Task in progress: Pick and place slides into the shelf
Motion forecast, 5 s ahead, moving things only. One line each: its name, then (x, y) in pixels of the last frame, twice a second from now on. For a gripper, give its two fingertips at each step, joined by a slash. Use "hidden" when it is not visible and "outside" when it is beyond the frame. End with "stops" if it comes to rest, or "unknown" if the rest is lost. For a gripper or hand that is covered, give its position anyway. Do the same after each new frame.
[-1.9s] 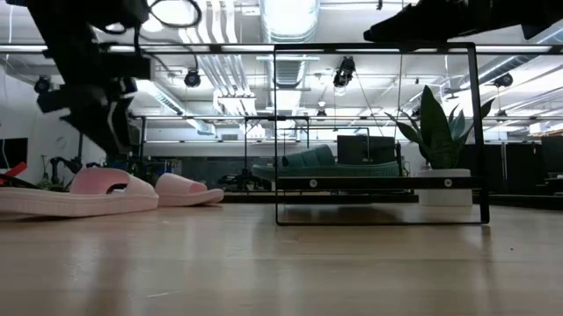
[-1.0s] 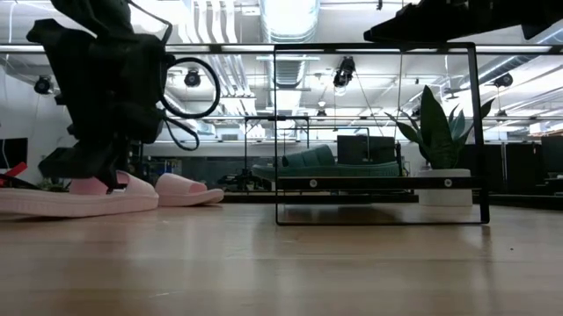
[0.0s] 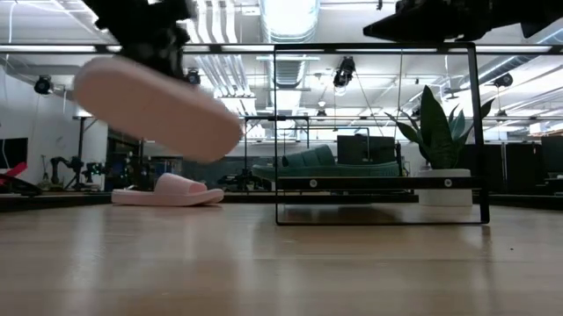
pink slide sandal: (158, 109) (211, 40) (230, 37) (244, 31) (258, 24) (272, 23) (286, 43) (301, 62) (325, 87) (352, 113) (372, 133)
robot's left gripper: (197, 83)/(197, 83) (245, 2)/(245, 2) outside outside outside outside outside outside outside outside outside
robot's right gripper: (371, 30)/(365, 30) outside outside (372, 4)/outside (373, 6)/outside (369, 2)/outside (362, 13)/(361, 12) (375, 30)/(374, 29) (412, 57)/(411, 56) (446, 96)/(445, 96) (466, 119)/(454, 118)

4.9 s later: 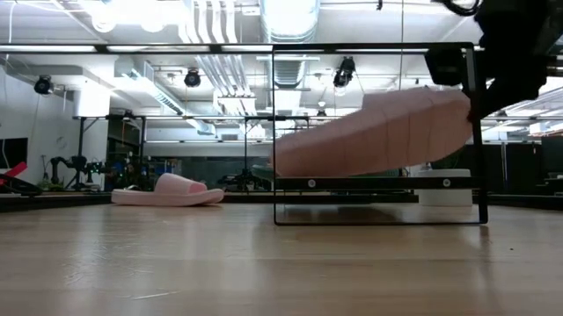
pink slide sandal: (373, 133) (370, 131) (372, 140) (378, 154) stops
robot's left gripper: outside outside outside (235, 6)/outside (252, 98)/(237, 114) (275, 124)/(259, 150) (277, 124)/(261, 147) (276, 126)/(264, 143) (283, 120)/(270, 141) (281, 138)/(267, 161) (285, 134)/(273, 155)
robot's right gripper: (465, 119)/(457, 118) (469, 113)/(449, 114) (465, 85)/(448, 98) (444, 42)/(430, 59) (439, 55)/(424, 70) (440, 57)/(424, 71) (441, 61)/(426, 75) stops

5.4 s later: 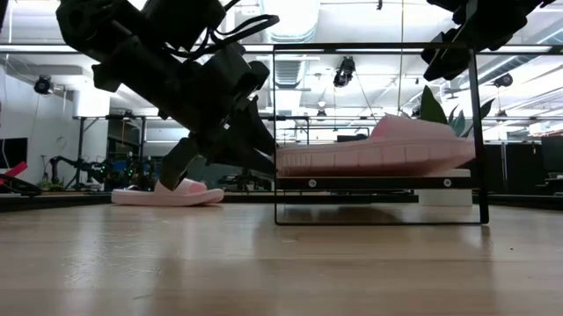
pink slide sandal: (376, 151) (359, 154) (345, 151) (343, 151) (344, 156) stops
robot's left gripper: (282, 140)/(277, 148) (278, 135)/(275, 140) (273, 112)/(268, 117) (270, 113)/(265, 120) (273, 106)/(260, 128) (266, 73)/(256, 93) (259, 70)/(250, 90) (259, 71)/(250, 91) (255, 78)/(246, 97) stops
robot's right gripper: (442, 62)/(426, 76) (442, 63)/(426, 76) (442, 62)/(426, 76) (442, 63)/(425, 75) (407, 83)/(408, 89) (414, 112)/(422, 123) (409, 129)/(416, 143) (410, 128)/(416, 143) (428, 148)/(439, 157) (420, 153)/(430, 165) (416, 154)/(426, 168)

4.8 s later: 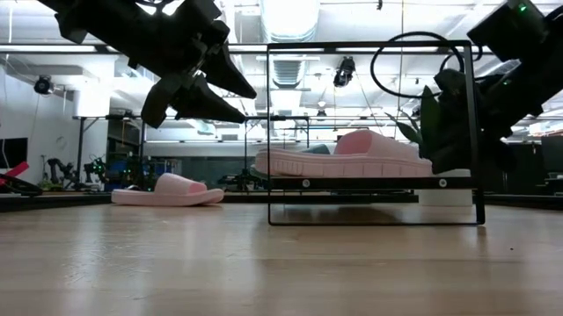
black metal shoe rack: (374, 136) (374, 136) (373, 136) (370, 135) (356, 134) (346, 133) (340, 133) stops
robot's left gripper: (255, 78)/(246, 97) (255, 78)/(245, 97) (254, 79)/(245, 97) (254, 79)/(245, 97) (254, 79)/(245, 98) (254, 79)/(245, 98) (254, 79)/(245, 97) (252, 78)/(246, 97) (208, 106)/(206, 118) (181, 127)/(192, 123) (160, 154)/(176, 153)
robot's right gripper: (418, 156)/(429, 169) (419, 159)/(429, 172) (419, 160)/(425, 168) (421, 161)/(422, 163) (419, 148)/(419, 148) (439, 145)/(439, 145) (454, 138)/(454, 138) (456, 131)/(456, 131) (410, 61)/(410, 61) (386, 43)/(386, 43) (383, 41)/(383, 41)

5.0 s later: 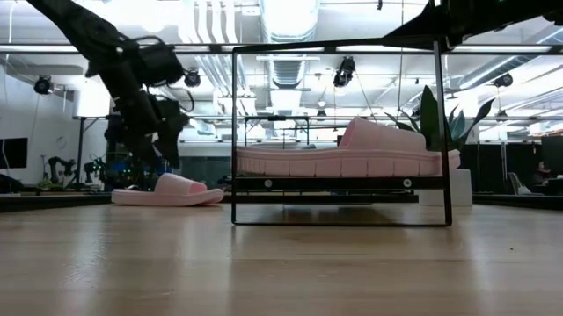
pink slide sandal: (168, 192) (168, 192) (169, 190) (173, 136) (183, 92) (204, 53) (223, 46) (242, 37) (265, 51) (291, 68) (324, 93)
robot's left gripper: (160, 154)/(176, 153) (166, 173)/(181, 171) (176, 170)/(180, 170) (196, 120)/(196, 120) (196, 39)/(196, 39) (218, 1)/(218, 1) outside outside outside outside outside
robot's right gripper: (383, 41)/(383, 41) (383, 43)/(383, 43) (383, 45)/(383, 45) (379, 22)/(379, 22) outside (319, 2)/outside (308, 18)/outside (311, 26)/(305, 9) (310, 23)/(309, 21) (344, 51)/(343, 50) (388, 71)/(387, 70)

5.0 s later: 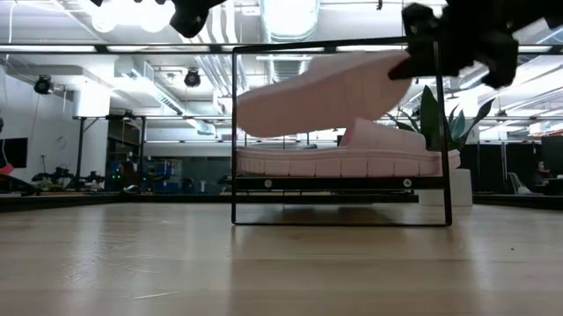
pink slide sandal: (324, 93) (333, 122) (333, 136) (333, 143) (333, 151) (333, 158) stops
robot's left gripper: outside outside (246, 14)/outside (246, 16)/outside (243, 25)/outside (240, 34)/(231, 14) (215, 38)/(215, 38) (166, 36)/(166, 35) (144, 56)/(143, 56) (144, 72)/(144, 72) (144, 72)/(144, 72)
robot's right gripper: (388, 71)/(387, 70) (397, 102)/(396, 101) (396, 125)/(395, 123) (405, 136)/(396, 131) (430, 123)/(422, 127) (377, 56)/(374, 65) (373, 64)/(371, 70) (374, 79)/(371, 84) (372, 75)/(370, 80) (403, 67)/(403, 68) (460, 55)/(459, 55)

